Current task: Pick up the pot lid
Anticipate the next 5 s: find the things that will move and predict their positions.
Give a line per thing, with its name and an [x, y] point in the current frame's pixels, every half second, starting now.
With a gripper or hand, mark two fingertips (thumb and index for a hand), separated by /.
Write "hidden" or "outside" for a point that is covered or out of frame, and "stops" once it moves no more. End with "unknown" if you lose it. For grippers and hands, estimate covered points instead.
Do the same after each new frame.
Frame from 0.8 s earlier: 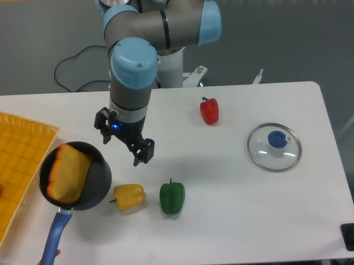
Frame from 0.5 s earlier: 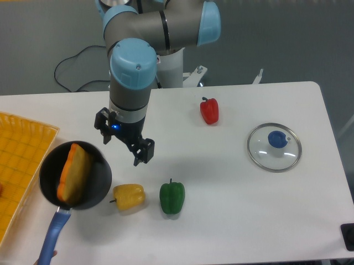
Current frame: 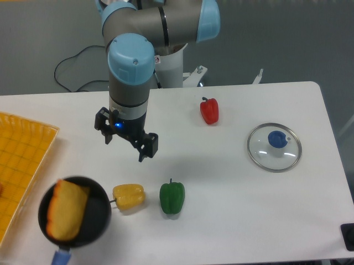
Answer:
black pot with blue handle: [71, 220] [111, 242] [119, 245] [106, 234] [98, 212] [98, 176] [104, 154] [116, 152] [125, 150] stops
slice of bread: [67, 210] [105, 229] [128, 239] [114, 230] [106, 209] [104, 171] [110, 149] [123, 147] [133, 145] stops
human hand: outside [74, 239]/[90, 243] [92, 248]/[109, 240] outside outside outside [82, 214]/[91, 203] [66, 213]/[69, 204] [54, 212]/[52, 205] outside outside
gripper: [141, 158]/[110, 142] [140, 157]/[109, 144] [137, 156]/[106, 142] [140, 156]/[109, 142] [140, 156]/[110, 143] [144, 159]/[116, 143] [172, 159]/[147, 140] [199, 157]/[174, 137] [217, 149]/[193, 130] [243, 146]/[225, 123] [268, 150]/[254, 126]

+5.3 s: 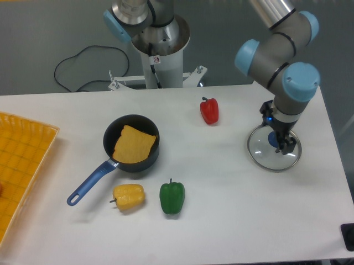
gripper: [280, 150]/[267, 126] [286, 149]/[273, 126] [292, 152]/[278, 129] [287, 154]/[274, 131] [287, 155]/[273, 132] [285, 154]/[273, 132] [287, 153]/[274, 131] [283, 152]/[271, 129] [282, 152]/[270, 129] [282, 149]/[273, 132] [283, 146]/[276, 133]

